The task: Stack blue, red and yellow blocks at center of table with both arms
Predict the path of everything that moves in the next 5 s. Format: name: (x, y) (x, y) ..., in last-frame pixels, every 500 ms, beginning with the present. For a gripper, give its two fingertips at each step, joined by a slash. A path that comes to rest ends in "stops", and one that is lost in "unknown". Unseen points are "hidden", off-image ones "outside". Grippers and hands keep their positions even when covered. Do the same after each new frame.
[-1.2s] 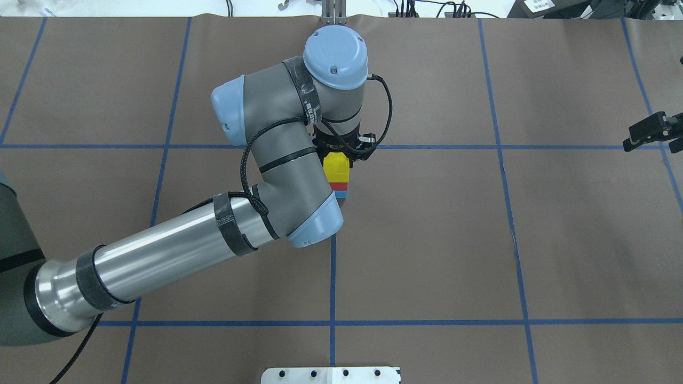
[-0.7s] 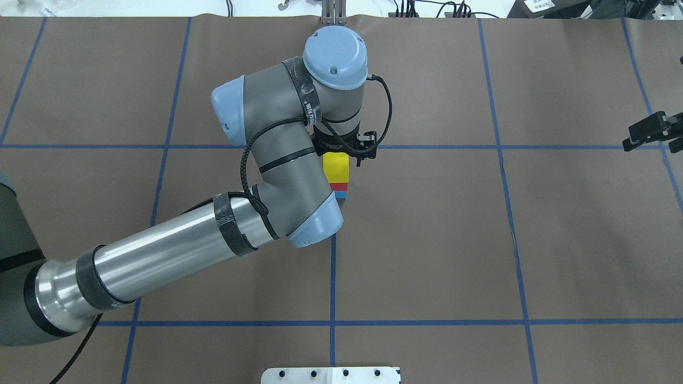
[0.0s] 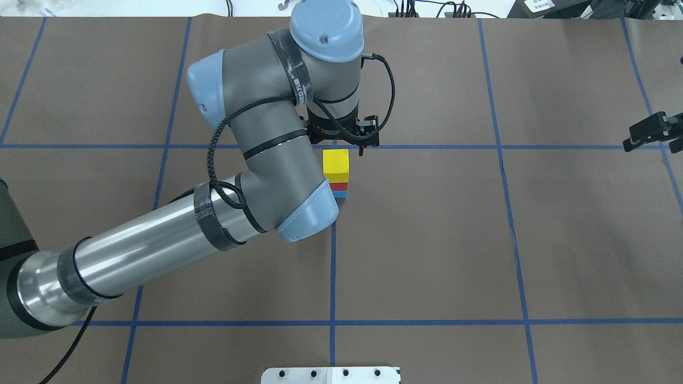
robot's left gripper: (312, 151)/(358, 153) (183, 151)/(233, 160) outside/(24, 143) outside outside outside outside outside stops
robot's right gripper: (627, 147)/(671, 148) (646, 139)/outside (678, 135)/outside outside outside outside stops

